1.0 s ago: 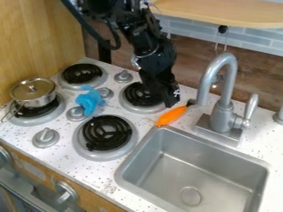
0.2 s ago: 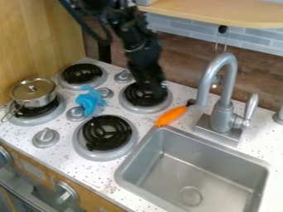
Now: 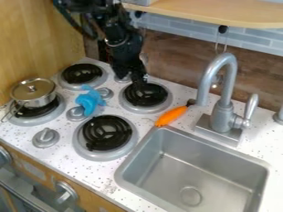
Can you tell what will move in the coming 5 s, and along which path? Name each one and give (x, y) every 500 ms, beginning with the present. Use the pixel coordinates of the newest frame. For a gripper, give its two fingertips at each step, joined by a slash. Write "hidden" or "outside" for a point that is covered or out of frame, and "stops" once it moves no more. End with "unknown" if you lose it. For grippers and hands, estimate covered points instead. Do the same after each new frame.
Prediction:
blue plush toy: (90, 100) (90, 100) (90, 100) (92, 100) (94, 100) (94, 90) (93, 73) (124, 76) (161, 92) (167, 101) (167, 106)
black robot gripper: (120, 78)/(141, 90) (90, 76)/(110, 86) (76, 87)/(97, 96) (80, 95)/(99, 103) (84, 103)/(101, 110) (84, 97)/(99, 102) (81, 80)/(96, 86) (113, 85)/(124, 91) (149, 101)/(159, 108) (156, 108)/(165, 115) (157, 109)/(169, 119)

